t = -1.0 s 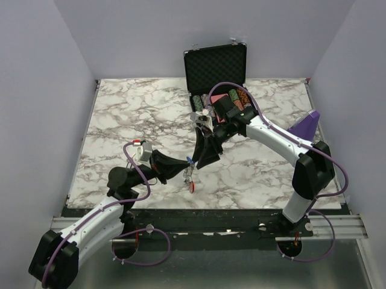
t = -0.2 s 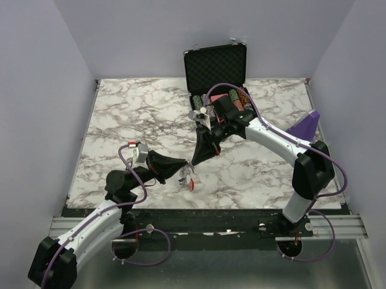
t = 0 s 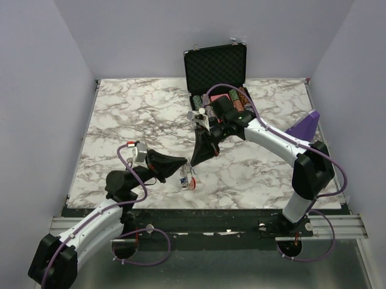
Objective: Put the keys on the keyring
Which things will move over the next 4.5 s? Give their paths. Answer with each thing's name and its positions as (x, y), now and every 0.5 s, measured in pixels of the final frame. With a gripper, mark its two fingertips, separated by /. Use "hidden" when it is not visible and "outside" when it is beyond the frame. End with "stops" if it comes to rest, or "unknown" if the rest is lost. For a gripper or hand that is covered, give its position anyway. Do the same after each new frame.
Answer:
metal keyring with red grip: (189, 177) (184, 175) (192, 176) (192, 160) (196, 124) (178, 129) (134, 98) (129, 107) stops
blue-headed key: (192, 171) (192, 175) (184, 183) (187, 162) (200, 120) (183, 141) hidden hidden (113, 96) (113, 96)
robot's left gripper: (186, 158)/(186, 158) (187, 158)/(187, 158) (188, 162)/(188, 162) (184, 152)/(184, 152) (191, 109)/(191, 109) (167, 115)/(167, 115) (131, 89)/(131, 89) (117, 100)/(132, 96) (127, 126)/(145, 128) (130, 135)/(149, 140)
robot's right gripper: (191, 165)/(191, 165) (190, 165)/(190, 165) (191, 165)/(191, 165) (199, 156)/(196, 151) (232, 143)/(235, 128) (235, 144)/(239, 128) (238, 143)/(243, 128) (240, 145)/(245, 128) (252, 113)/(266, 107) (266, 102)/(284, 102)

